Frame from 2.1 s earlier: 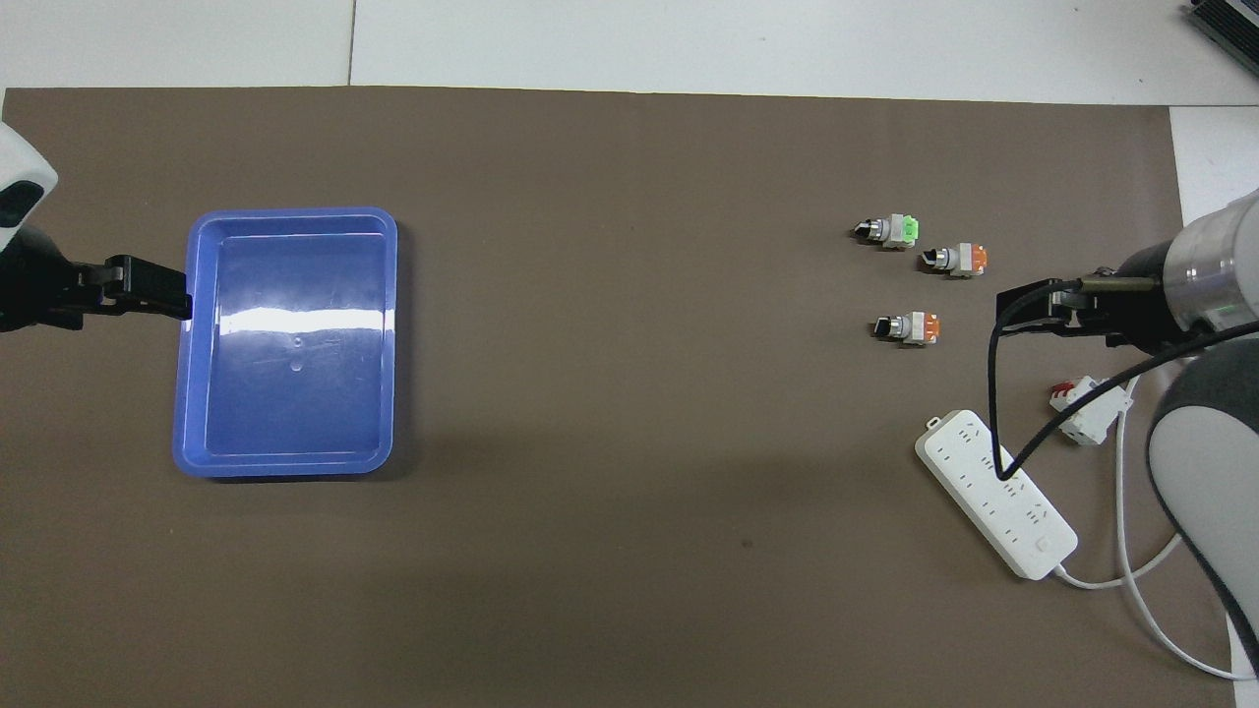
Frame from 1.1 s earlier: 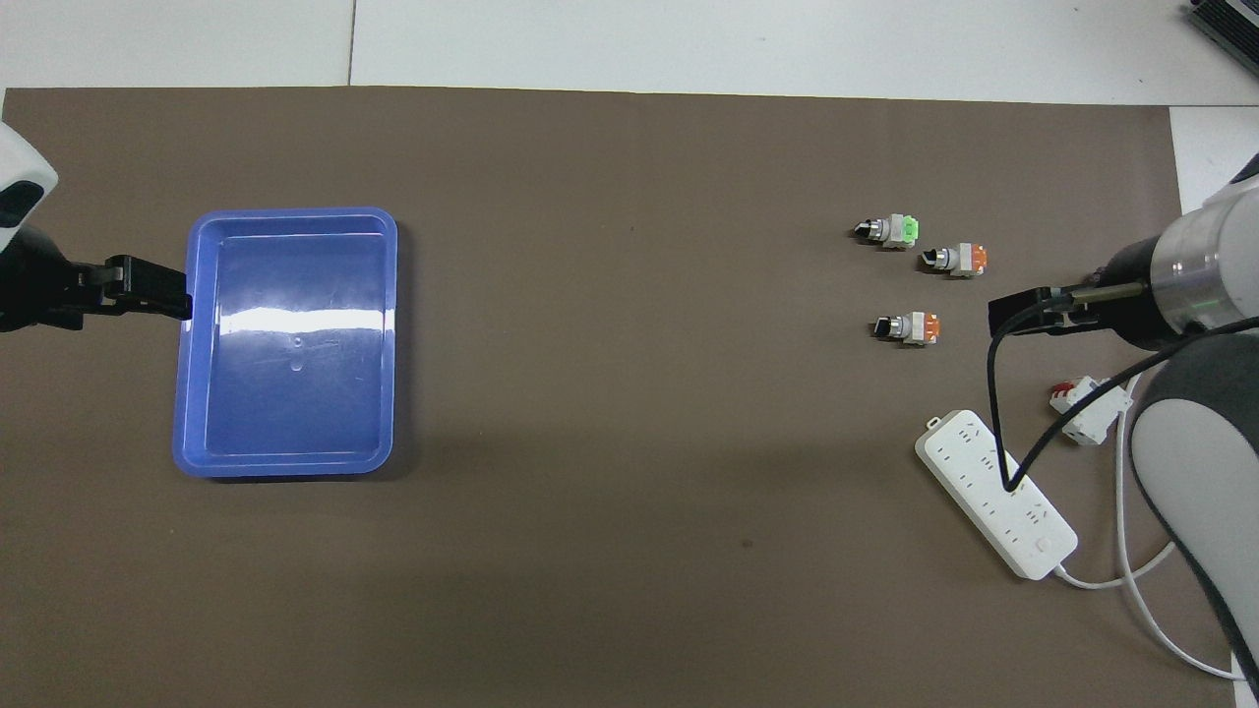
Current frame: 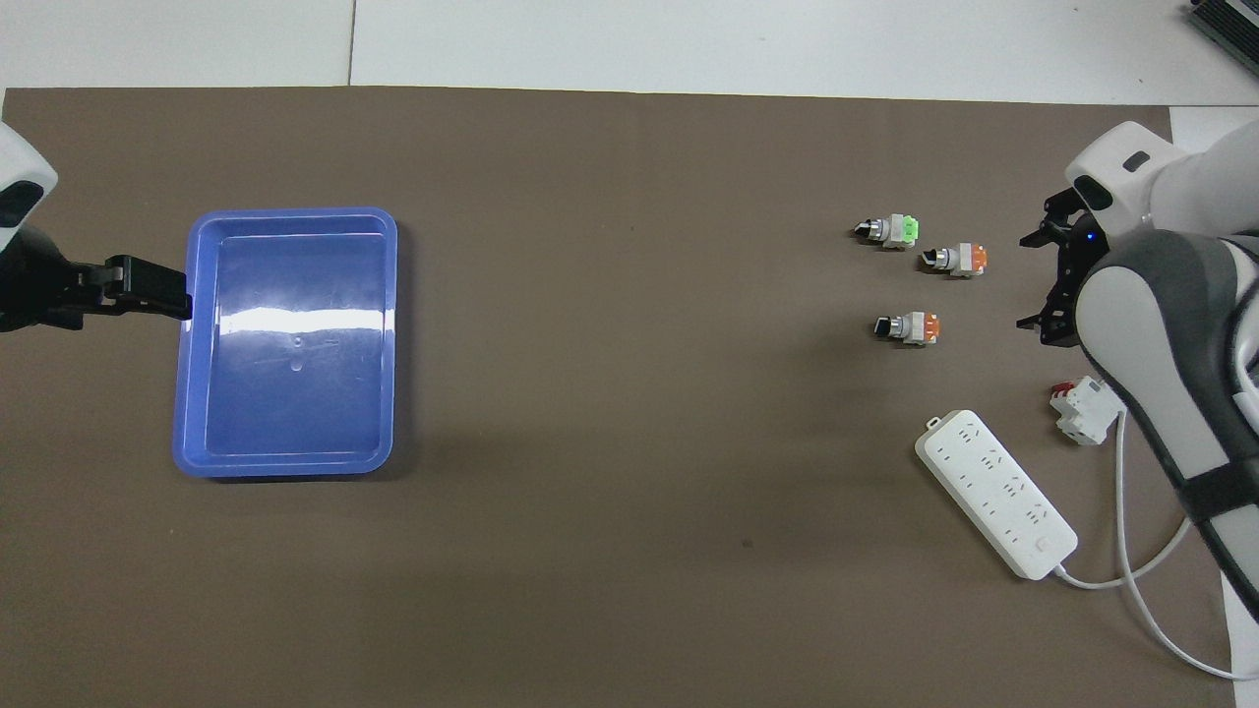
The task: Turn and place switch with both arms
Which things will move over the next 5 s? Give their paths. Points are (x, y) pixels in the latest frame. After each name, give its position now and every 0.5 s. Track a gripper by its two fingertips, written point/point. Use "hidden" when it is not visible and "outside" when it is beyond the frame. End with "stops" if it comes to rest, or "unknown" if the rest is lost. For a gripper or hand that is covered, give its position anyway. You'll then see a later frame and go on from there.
grey rotary switch with black knob and orange-green base: (954, 260) (954, 260) (954, 260) (954, 260) (954, 260) (954, 260) (954, 260) (955, 260) (949, 259) (905, 256) (812, 260)
robot's right gripper: (1034, 243)/(1028, 319) (1017, 229)/(1020, 299) (995, 224)/(1006, 289) (980, 218)/(988, 279) (966, 224)/(972, 285) (960, 232)/(965, 289) (961, 236)/(964, 291) (963, 242)/(963, 283) (965, 246)/(963, 276) (918, 243)/(920, 275) (783, 248)/(786, 283)

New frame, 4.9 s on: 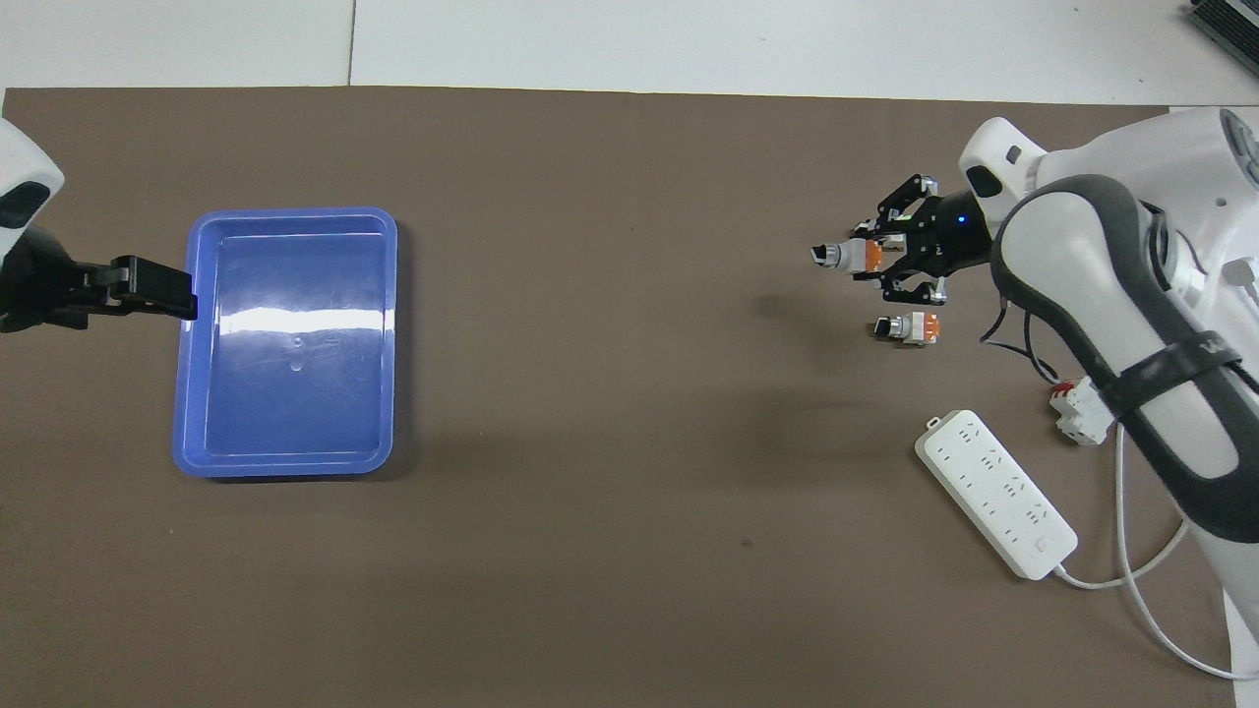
grey rotary switch with black knob and orange-green base: (848, 256) (728, 269) (676, 281) (617, 263) (596, 271) (598, 271) (600, 271) (602, 271) (606, 273) (608, 272) (615, 262)
robot's left gripper: (190, 307)/(85, 315) (228, 329)/(126, 333) (328, 303)/(237, 323) (420, 273)/(362, 320) (509, 259)/(486, 298) (541, 263)/(534, 276) (554, 251)/(543, 272) (575, 256)/(564, 276) (576, 262)/(572, 269) (577, 261)/(573, 268) (580, 250)/(577, 259)
robot's right gripper: (820, 244)/(823, 278) (731, 253)/(734, 290) (659, 253)/(660, 293) (605, 242)/(602, 285) (605, 254)/(602, 297) (609, 255)/(605, 298) (610, 256)/(606, 298) (612, 256)/(607, 298) (617, 256)/(613, 298) (618, 255)/(614, 297) (623, 247)/(617, 288)

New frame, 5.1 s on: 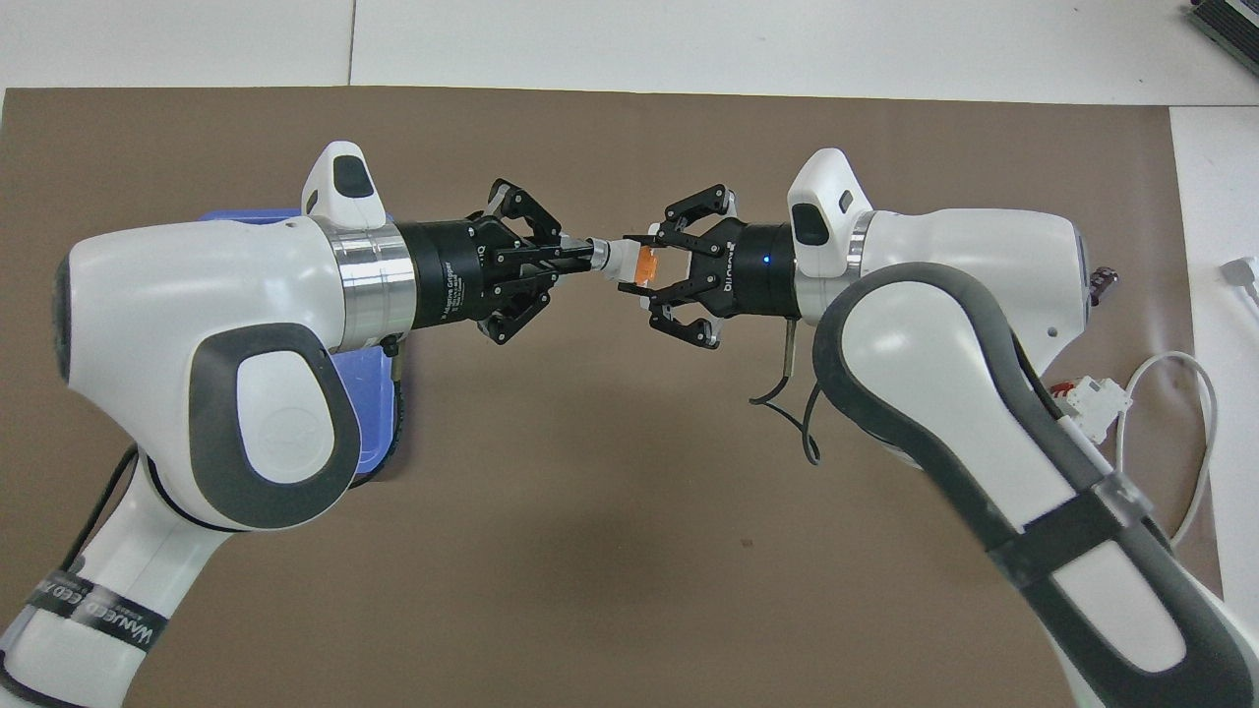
grey rotary switch with black knob and orange-green base: (618, 258) (620, 256) (618, 259) (615, 262) (611, 259) (605, 251) (591, 238) (521, 231) (413, 235) (260, 290) (248, 336)
robot's left gripper: (583, 245)/(581, 254) (584, 242)/(585, 252) (580, 244)/(584, 253) (577, 245)/(581, 253) (575, 244)/(580, 252) (571, 238)/(576, 246) (546, 218)/(551, 226) (485, 212)/(487, 221) (337, 220)/(336, 228) (228, 284)/(223, 290) (225, 315)/(195, 330)
robot's right gripper: (626, 243)/(620, 285) (630, 240)/(625, 282) (628, 243)/(623, 285) (625, 246)/(620, 288) (625, 246)/(620, 287) (627, 241)/(620, 291) (640, 227)/(628, 319) (669, 216)/(656, 309) (781, 180)/(770, 275) (864, 175)/(833, 264) (909, 164)/(852, 243)

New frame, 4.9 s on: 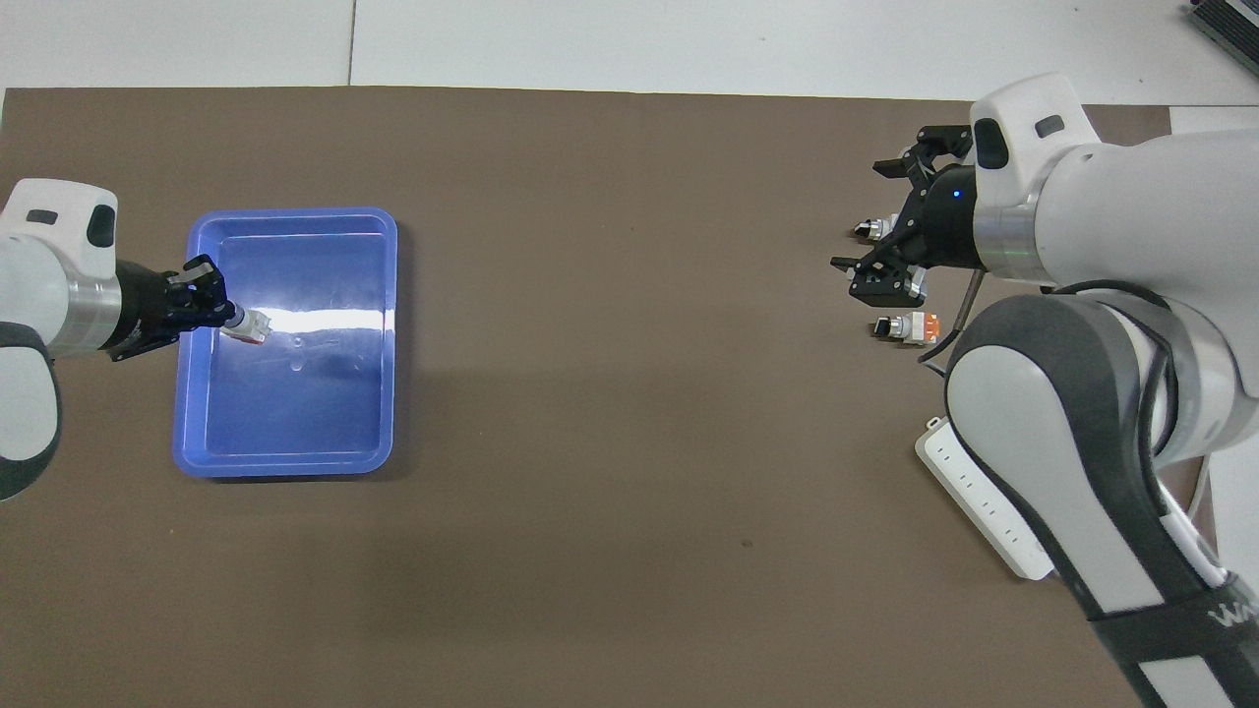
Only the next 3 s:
grey rotary switch with black knob and orange-green base: (242, 323) (282, 414) stops
robot's left gripper: (222, 320)/(202, 330) (221, 287)/(131, 319) (196, 309)/(83, 327) (179, 323)/(61, 330) stops
robot's right gripper: (901, 164)/(849, 246) (985, 160)/(902, 212) (1110, 198)/(1011, 213) (1110, 316)/(1010, 292) (1137, 327)/(1033, 301) (1121, 327)/(1017, 305) (1116, 330)/(1011, 311)

